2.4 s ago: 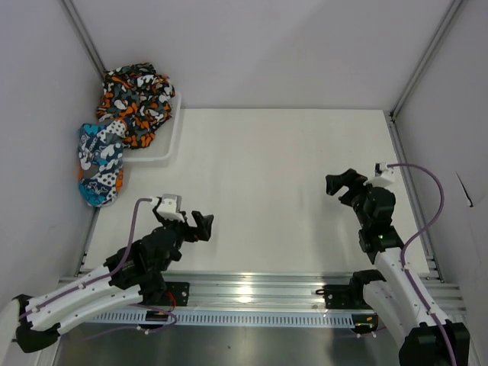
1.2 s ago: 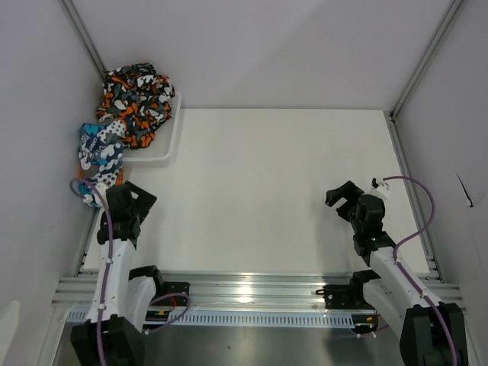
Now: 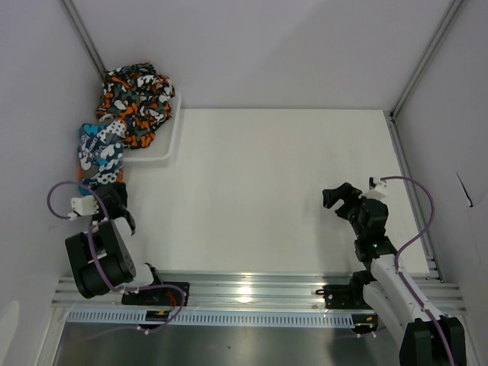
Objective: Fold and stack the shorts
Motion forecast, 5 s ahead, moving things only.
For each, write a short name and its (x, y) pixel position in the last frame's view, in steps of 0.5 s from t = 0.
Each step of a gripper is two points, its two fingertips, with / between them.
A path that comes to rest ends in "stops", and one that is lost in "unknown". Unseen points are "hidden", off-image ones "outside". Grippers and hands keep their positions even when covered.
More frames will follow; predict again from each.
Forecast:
blue and orange patchwork shorts: (101, 162) (101, 162) (101, 162) (101, 162) (110, 165) (145, 177) (177, 176) (245, 142) (252, 136) (239, 144) (256, 139)
robot's left gripper: (116, 200)/(115, 183) (107, 170)/(107, 170) (102, 164)/(105, 146) (107, 172)/(109, 162) (107, 160)/(107, 160) (127, 125)/(127, 125) (175, 105)/(175, 105) (279, 86)/(279, 86) (229, 64)/(229, 64) (232, 72)/(232, 72) (251, 79)/(251, 79)

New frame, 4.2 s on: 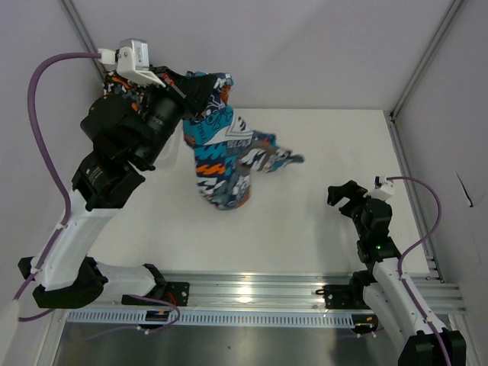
blue and orange patchwork shorts: (229, 146) (246, 142) (237, 147) (198, 170) (219, 189) (253, 185) (253, 185) (253, 185) (253, 185) (253, 185) (261, 186)
robot's left gripper: (215, 74)/(215, 74) (252, 74)/(252, 74) (225, 90)/(225, 90) (204, 61)/(204, 61) (253, 101)/(253, 101) (207, 105)/(234, 99) (169, 173)/(196, 166) (134, 189)/(158, 174) (132, 198)/(156, 183) (132, 197)/(156, 182) (142, 196)/(165, 183)
robot's right gripper: (330, 187)/(350, 197) (330, 188)/(350, 198) (329, 189)/(350, 199) (329, 190)/(349, 199) (328, 190)/(349, 200) (315, 194)/(335, 200) (242, 215)/(261, 205) (208, 243)/(222, 233) (200, 245)/(213, 238) (208, 244)/(211, 242) (238, 252)/(238, 252)

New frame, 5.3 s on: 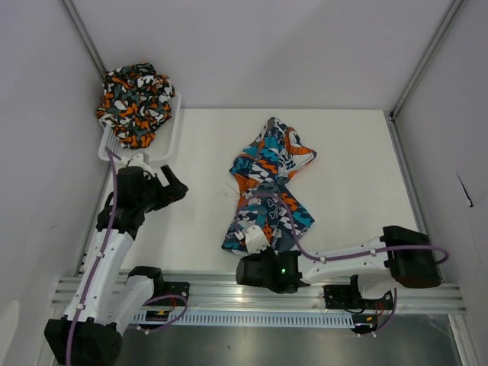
blue and orange patchwork shorts: (270, 187) (274, 190) (276, 191) (277, 191) (278, 191) (278, 191) (278, 191) (278, 191) (278, 191) (267, 190) (249, 191)
robot's left gripper: (163, 198)/(185, 188) (210, 217)/(231, 212) (237, 229)/(255, 227) (252, 223)/(262, 221) (260, 224)/(263, 223) (255, 232)/(269, 229) (257, 234)/(267, 232) (264, 238)/(268, 236) (267, 231)/(267, 231) (229, 180)/(229, 180) (181, 175)/(181, 175)
robot's right gripper: (262, 260)/(262, 260) (284, 263)/(284, 263) (285, 263)/(285, 263) (285, 263)/(285, 263) (285, 263)/(285, 263) (285, 263)/(285, 263) (286, 263)/(286, 263) (286, 263)/(286, 263) (286, 263)/(286, 263) (288, 262)/(288, 262) (284, 256)/(284, 256)

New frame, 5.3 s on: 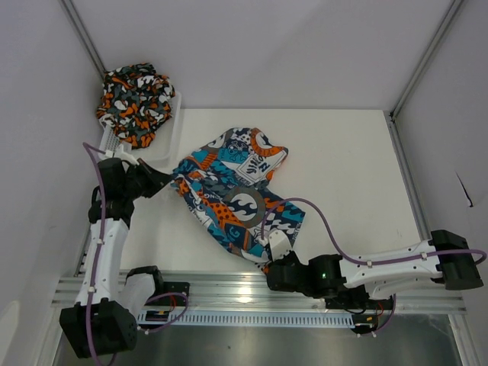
blue and orange patchwork shorts: (239, 193) (230, 193) (225, 198) (221, 203) (219, 206) (219, 207) (219, 207) (219, 207) (221, 201) (227, 181) (233, 162)
robot's left gripper: (171, 177)/(171, 177) (166, 156)/(166, 156) (164, 153)/(164, 153) (163, 163)/(163, 163) (158, 174)/(158, 174) (157, 182)/(157, 182) (158, 182)/(158, 182) (158, 182)/(158, 182) (159, 182)/(159, 182) (152, 155)/(152, 155) (139, 114)/(139, 114)
robot's right gripper: (277, 267)/(277, 267) (275, 267)/(275, 267) (270, 273)/(278, 266) (257, 284)/(272, 271) (263, 275)/(276, 274) (261, 268)/(271, 270) (257, 264)/(265, 267) (253, 267)/(257, 267) (257, 259)/(257, 259) (299, 200)/(299, 200) (330, 145)/(330, 145)

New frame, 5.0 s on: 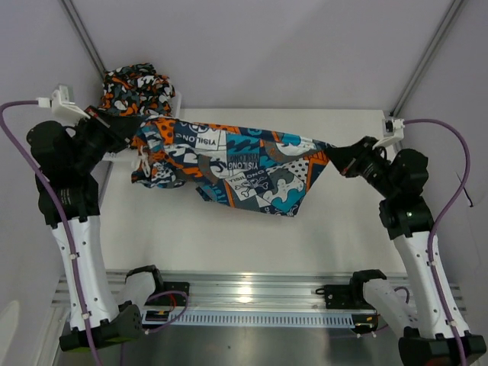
blue and orange patchwork shorts: (233, 163) (237, 152) (236, 152) (243, 149) (256, 148) (227, 197) (239, 216) (245, 203) (252, 191) stops
robot's left gripper: (140, 117)/(140, 117) (135, 100)/(135, 100) (118, 98)/(118, 98) (122, 57)/(122, 57) (128, 167)/(128, 167) (126, 80)/(126, 80) (191, 141)/(191, 141) (217, 113)/(217, 113) (223, 104)/(236, 93) (192, 102)/(212, 91) (187, 138)/(208, 130)
robot's right gripper: (326, 149)/(326, 149) (348, 124)/(348, 124) (386, 137)/(386, 137) (366, 78)/(366, 78) (390, 177)/(390, 177) (370, 119)/(370, 119) (334, 181)/(334, 181) (341, 172)/(341, 172) (349, 132)/(359, 150) (337, 134)/(350, 145) (295, 159)/(301, 161)

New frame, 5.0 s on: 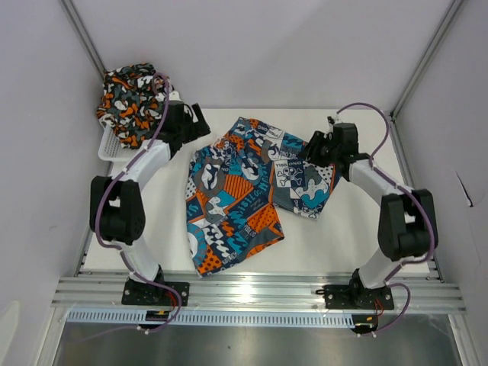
blue and orange patchwork shorts: (252, 191) (252, 191) (254, 190) (256, 190) (258, 190) (260, 189) (261, 189) (262, 189) (262, 189) (263, 190) (271, 188)
robot's left gripper: (186, 136)/(207, 127) (189, 147)/(209, 140) (188, 153)/(209, 146) (187, 153)/(208, 146) (185, 153)/(206, 145) (184, 157)/(205, 149) (181, 165)/(202, 155) (179, 164)/(199, 154) (179, 165)/(199, 154) (180, 165)/(200, 154) (184, 182)/(202, 171)
robot's right gripper: (298, 156)/(304, 159) (294, 163)/(298, 165) (313, 163)/(320, 165) (331, 165)/(338, 166) (356, 158)/(364, 161) (297, 144)/(315, 144) (253, 197)/(268, 191) (215, 236)/(229, 226) (206, 262)/(220, 251) (216, 271)/(216, 271) (247, 278)/(247, 277)

